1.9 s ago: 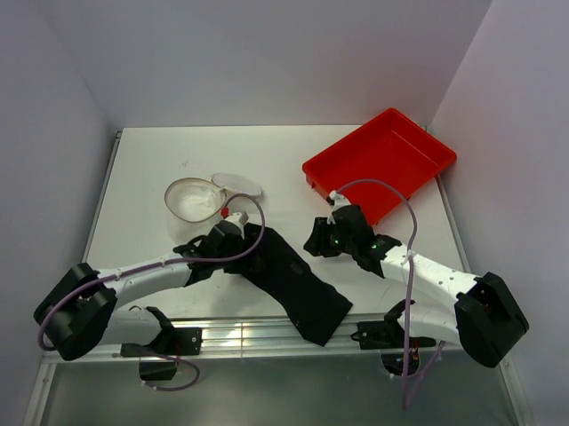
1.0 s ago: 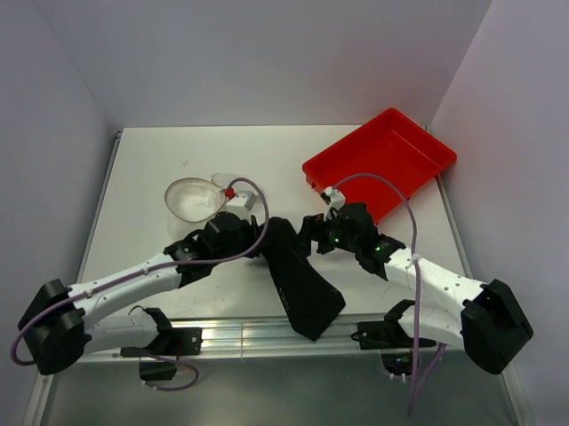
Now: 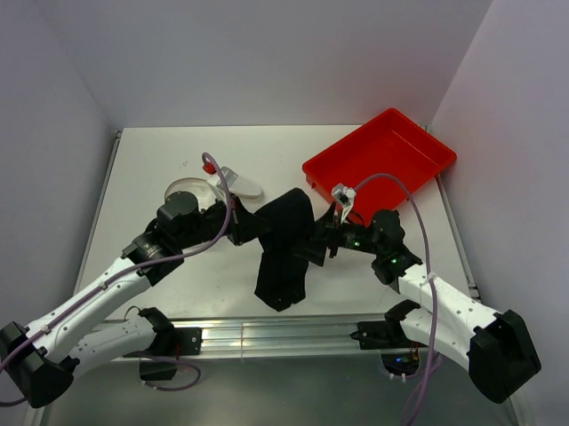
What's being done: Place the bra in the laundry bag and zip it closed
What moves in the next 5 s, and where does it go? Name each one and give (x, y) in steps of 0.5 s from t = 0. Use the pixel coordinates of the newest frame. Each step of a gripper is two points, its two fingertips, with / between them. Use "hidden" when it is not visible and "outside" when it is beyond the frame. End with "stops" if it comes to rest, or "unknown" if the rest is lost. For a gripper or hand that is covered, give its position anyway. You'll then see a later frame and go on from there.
black bra: (284, 248) (293, 241) (295, 226) (292, 229) (292, 230) (294, 227) (297, 233) (295, 247) (293, 250) (286, 248) (287, 244)
robot's left gripper: (272, 225)/(272, 225) (260, 212)/(275, 218) (251, 227)/(264, 238) (265, 228)/(274, 239) (277, 240)/(277, 240) (262, 225)/(271, 233) (270, 226)/(279, 238) (278, 239)/(278, 239) (276, 243)/(276, 243) (266, 230)/(266, 230) (266, 220)/(266, 220)
robot's right gripper: (291, 249)/(298, 233) (298, 238)/(298, 238) (299, 219)/(299, 219) (296, 217)/(296, 217) (295, 217)/(295, 217) (299, 216)/(299, 216) (299, 218)/(299, 218) (301, 216)/(301, 219) (315, 233)/(322, 212) (305, 244)/(313, 222) (319, 259)/(326, 229)

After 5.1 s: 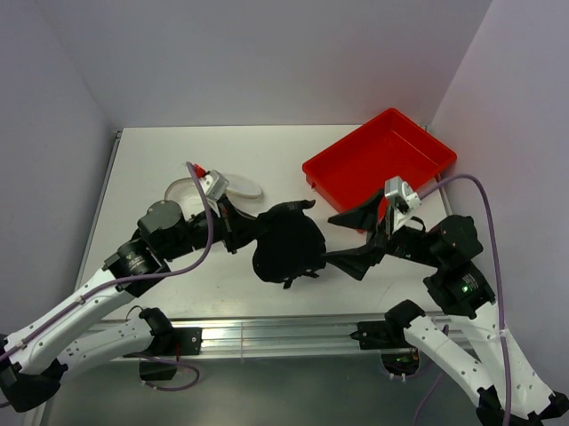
black bra: (288, 243) (291, 252) (291, 251) (258, 206) (219, 162) (191, 158) (197, 175) (210, 198) (220, 205) (227, 202) (225, 213)
white mesh laundry bag: (204, 207) (204, 207) (204, 207) (204, 207) (204, 207) (204, 207) (209, 208) (218, 210) (225, 212) (213, 204) (211, 220)
robot's left gripper: (270, 224)/(270, 224) (277, 233)/(277, 233) (277, 226)/(277, 226) (225, 174)/(248, 175) (162, 213)/(179, 200) (165, 218)/(172, 211) (170, 211)/(170, 211) (181, 198)/(181, 198) (206, 199)/(206, 199) (217, 207)/(217, 207) (221, 222)/(221, 222)
robot's right gripper: (320, 251)/(326, 218) (289, 231)/(294, 202) (289, 242)/(294, 221) (272, 196)/(272, 196) (223, 146)/(223, 146) (196, 143)/(196, 143) (197, 156)/(198, 156) (205, 212)/(205, 212) (213, 196)/(213, 196) (229, 191)/(229, 191) (220, 208)/(221, 208)

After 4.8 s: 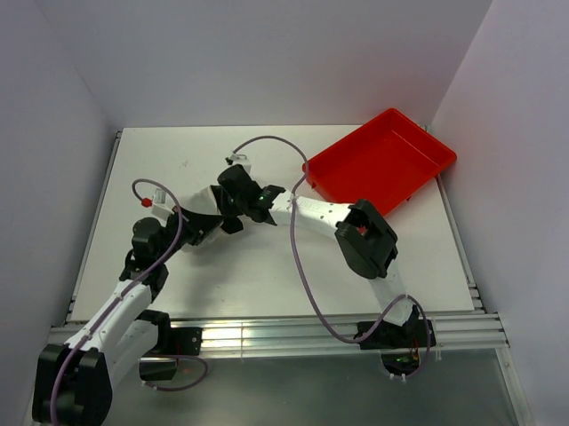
black bra: (226, 210) (224, 218) (228, 230) (229, 232) (232, 235) (234, 211) (245, 215) (261, 206) (260, 215) stops
white mesh laundry bag: (212, 217) (210, 227) (215, 231) (216, 231) (218, 231) (260, 202) (251, 217) (260, 209) (259, 213) stops
robot's left gripper: (222, 217)/(222, 217) (216, 222)/(216, 222) (215, 222)/(215, 222) (216, 223)/(216, 223) (217, 223)/(217, 223) (220, 217)/(220, 217) (217, 214)/(217, 214) (236, 198)/(236, 198) (243, 199)/(243, 199) (237, 199)/(237, 199) (219, 206)/(231, 199)
robot's right gripper: (221, 206)/(222, 206) (208, 213)/(228, 212) (244, 196)/(265, 197) (269, 219)/(283, 220) (275, 217)/(275, 217) (271, 163)/(271, 163) (292, 177)/(292, 177) (300, 173)/(300, 173) (254, 192)/(262, 189) (304, 196)/(317, 196) (289, 194)/(304, 200)

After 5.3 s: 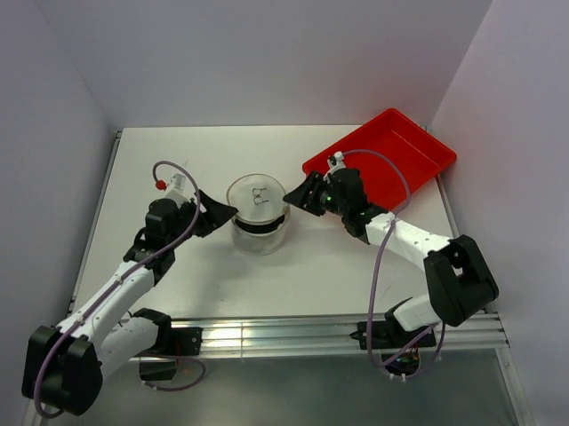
white mesh laundry bag: (259, 215) (262, 211) (264, 207) (265, 206) (268, 203) (267, 203) (267, 204) (269, 205) (271, 205) stops
robot's left gripper: (223, 217)/(236, 209) (238, 200)/(238, 200) (241, 192)/(241, 192) (244, 193)/(244, 193) (241, 187)/(247, 183) (260, 206)/(264, 206) (284, 228)/(290, 225) (280, 226)/(285, 222) (278, 225)/(285, 221) stops
robot's right gripper: (284, 197)/(293, 202) (288, 220)/(289, 221) (285, 214)/(297, 220) (290, 201)/(296, 206) (289, 203)/(289, 203) (282, 205)/(282, 205) (283, 208)/(283, 208) (285, 209)/(285, 209) stops

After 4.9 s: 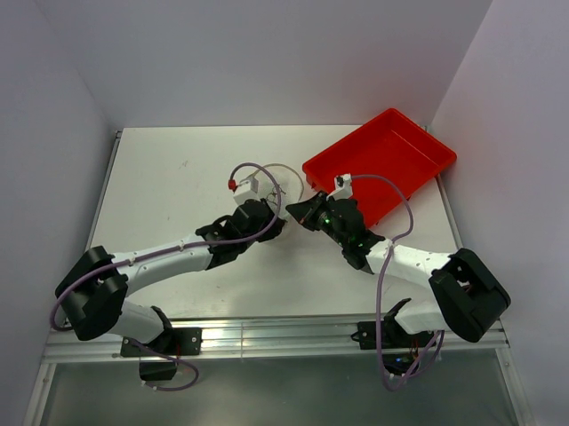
white mesh laundry bag: (274, 202) (272, 201) (266, 199) (263, 202) (265, 204) (256, 203) (248, 212) (253, 211) (254, 210) (250, 213) (250, 212)
robot's left gripper: (277, 222)/(282, 221) (275, 221)/(275, 221) (250, 221)/(250, 221) (263, 215)/(263, 215) (270, 215)/(270, 215) (251, 221)/(251, 221) (250, 225)/(250, 225) (256, 223)/(256, 223) (243, 223)/(243, 223) (256, 219)/(256, 219) (255, 219)/(255, 219)
robot's right gripper: (287, 207)/(287, 207) (290, 205)/(290, 205) (287, 194)/(287, 194) (286, 196)/(306, 201) (275, 209)/(282, 213) (279, 190)/(279, 190) (273, 198)/(287, 203) (266, 213)/(266, 213) (271, 179)/(272, 179) (261, 213)/(274, 216) (262, 209)/(262, 209)

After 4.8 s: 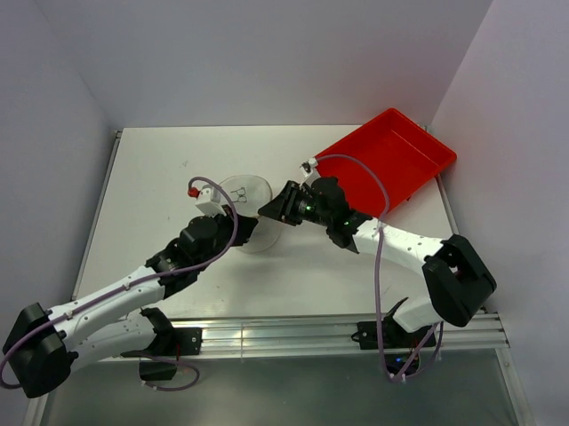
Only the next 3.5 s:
robot's left gripper: (256, 219)/(256, 219) (243, 223)/(243, 223) (245, 224)/(245, 224) (251, 223)/(251, 223) (235, 219)/(235, 219) (228, 223)/(236, 221) (207, 206)/(233, 201) (176, 208)/(205, 202)
robot's right gripper: (258, 210)/(264, 212) (274, 191)/(274, 191) (268, 197)/(283, 201) (259, 213)/(259, 213) (260, 197)/(260, 197) (262, 191)/(274, 194) (277, 175)/(298, 178) (326, 195)/(349, 195)

